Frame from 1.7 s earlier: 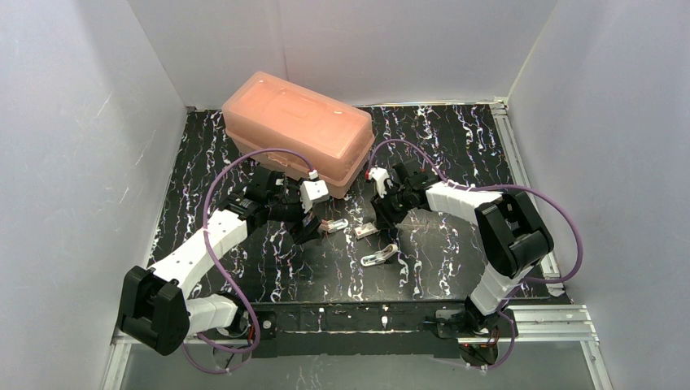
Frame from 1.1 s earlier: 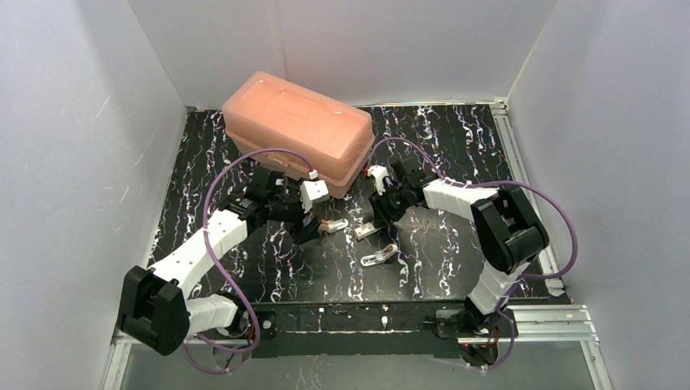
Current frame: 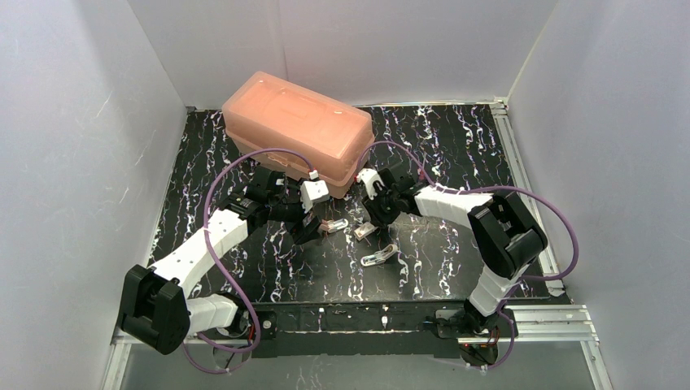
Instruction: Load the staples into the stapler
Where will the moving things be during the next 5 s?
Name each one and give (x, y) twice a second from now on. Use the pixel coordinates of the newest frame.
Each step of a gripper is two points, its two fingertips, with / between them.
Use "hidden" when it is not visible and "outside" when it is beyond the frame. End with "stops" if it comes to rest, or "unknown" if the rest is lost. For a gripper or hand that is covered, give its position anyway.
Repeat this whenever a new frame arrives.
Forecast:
robot's left gripper: (313, 211)/(321, 235) (313, 211)/(321, 235) (312, 210)/(321, 234) (305, 203)/(316, 225) (290, 188)/(306, 207) (286, 188)/(303, 207) (285, 187)/(302, 206) (285, 187)/(302, 206) (285, 187)/(302, 206) (291, 189)/(305, 209) (314, 166)/(315, 192)
robot's right gripper: (373, 224)/(378, 219) (377, 222)/(378, 220) (378, 217)/(378, 216) (370, 217)/(371, 216) (348, 252)/(348, 249) (344, 255)/(345, 243) (353, 261)/(354, 244) (353, 261)/(354, 247) (353, 258)/(354, 253) (352, 251)/(352, 249) (333, 205)/(333, 203)

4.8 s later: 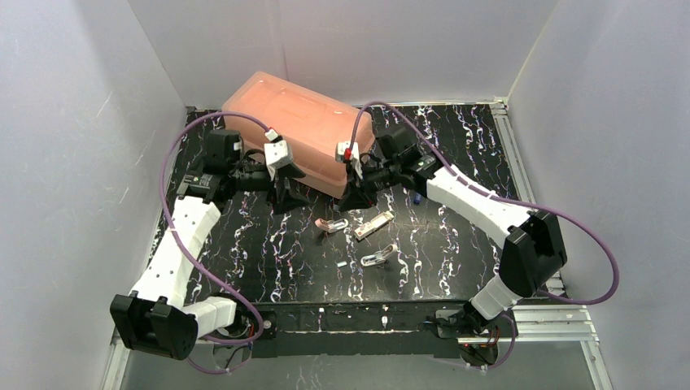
silver staple strip: (336, 207) (336, 207) (336, 206) (336, 206) (336, 206) (336, 206) (342, 205) (350, 194) (356, 185) (361, 181) (363, 179)
robot's left gripper: (306, 177)/(311, 201) (332, 183)/(326, 208) (338, 200)/(332, 216) (339, 201)/(335, 210) (338, 201)/(336, 207) (337, 203)/(337, 205) (339, 207)/(338, 209) (347, 189)/(348, 190) (354, 188)/(355, 188) (359, 184)/(360, 183) (360, 182)/(360, 181)
robot's right gripper: (338, 209)/(338, 207) (337, 204)/(337, 202) (338, 204)/(338, 203) (338, 204)/(337, 203) (338, 204)/(337, 203) (338, 203)/(337, 202) (350, 189)/(348, 184) (362, 184)/(364, 169) (373, 184)/(375, 166) (369, 188)/(369, 172) (367, 189)/(367, 172)

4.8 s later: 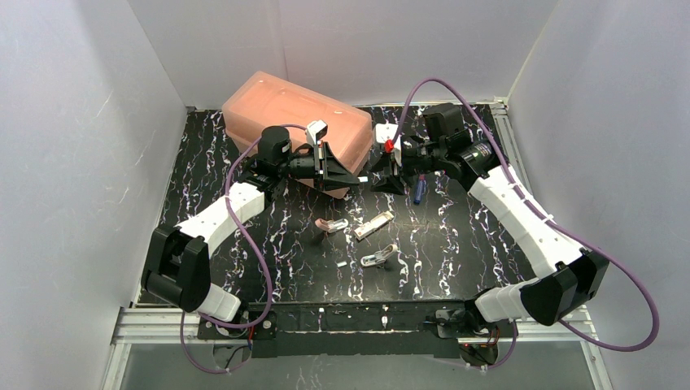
silver staple strip: (363, 179) (362, 179) (362, 180) (361, 181) (363, 184) (370, 198) hidden hidden hidden hidden hidden
robot's left gripper: (360, 182)/(360, 181) (360, 182)/(360, 181) (360, 182)/(360, 181) (360, 184)/(360, 183) (359, 186)/(360, 183) (339, 184)/(345, 180) (282, 162)/(301, 160) (263, 161)/(284, 157) stops
robot's right gripper: (368, 188)/(368, 171) (364, 188)/(363, 174) (363, 184)/(363, 177) (363, 183)/(363, 177) (363, 182)/(363, 178) (373, 201)/(373, 197) (372, 250)/(372, 247) (374, 254)/(373, 251) stops

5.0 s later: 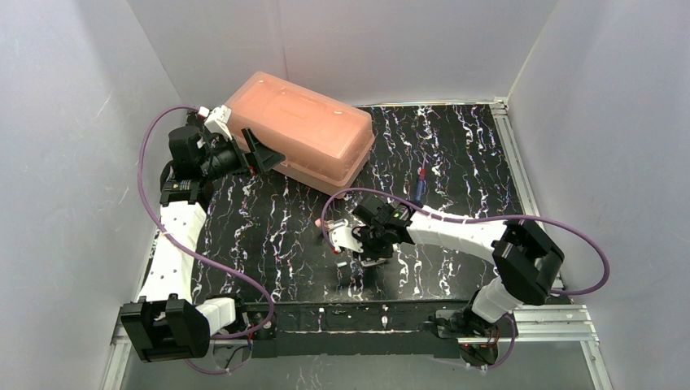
robot's right gripper: (373, 258)/(373, 254) (374, 258)/(373, 255) (373, 258)/(373, 254) (374, 258)/(373, 255) (373, 257)/(373, 254) (373, 258)/(372, 255) (371, 259)/(371, 255) (371, 259)/(371, 256) (371, 264)/(369, 254) (371, 262)/(369, 241) (373, 261)/(372, 239)

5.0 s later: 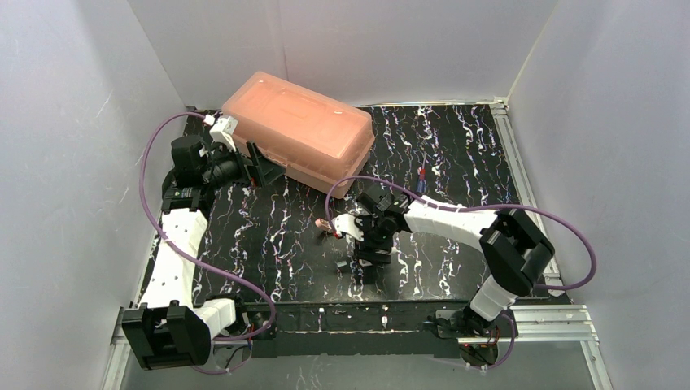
white stapler: (379, 256) (379, 256) (381, 254) (396, 243) (409, 238) stops
pink stapler: (331, 225) (331, 225) (331, 225) (331, 225) (331, 225) (331, 225) (331, 225) (331, 225) (331, 225) (342, 233) (353, 242)
robot's left gripper: (263, 166)/(285, 168) (264, 166)/(285, 169) (264, 167)/(285, 172) (263, 168)/(285, 174) (264, 173)/(286, 181) (277, 196)/(295, 214) (305, 215)/(317, 239) (320, 216)/(329, 238) (328, 221)/(333, 234) (330, 224)/(332, 231) (350, 241)/(352, 249)
robot's right gripper: (374, 264)/(373, 242) (375, 263)/(374, 246) (380, 260)/(380, 251) (399, 245)/(400, 236) (410, 246)/(410, 237) (407, 253)/(407, 232) (395, 246)/(396, 224) (394, 246)/(397, 224) (396, 245)/(400, 223) (402, 236)/(408, 214) (415, 223)/(425, 203)

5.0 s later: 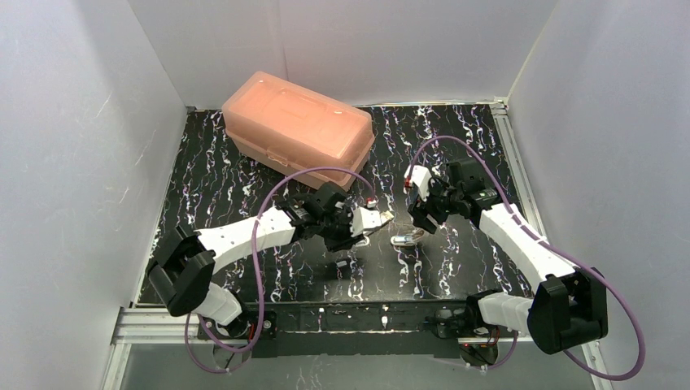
pink stapler: (353, 240) (366, 263) stops
robot's left gripper: (349, 238)/(350, 246) (364, 261)/(365, 269) (366, 262)/(368, 274) (363, 252)/(364, 281) (343, 244)/(347, 271) (339, 252)/(342, 269) (340, 256)/(342, 267) (341, 260)/(342, 265) (339, 255)/(340, 258) (347, 221)/(348, 225) (364, 206)/(365, 209)
robot's right gripper: (414, 223)/(424, 203) (423, 217)/(435, 198) (423, 218)/(436, 199) (423, 218)/(436, 199) (423, 219)/(436, 201) (424, 219)/(436, 201) (424, 219)/(436, 201) (424, 219)/(437, 201) (420, 220)/(432, 201) (403, 192)/(412, 171) (376, 207)/(378, 184)

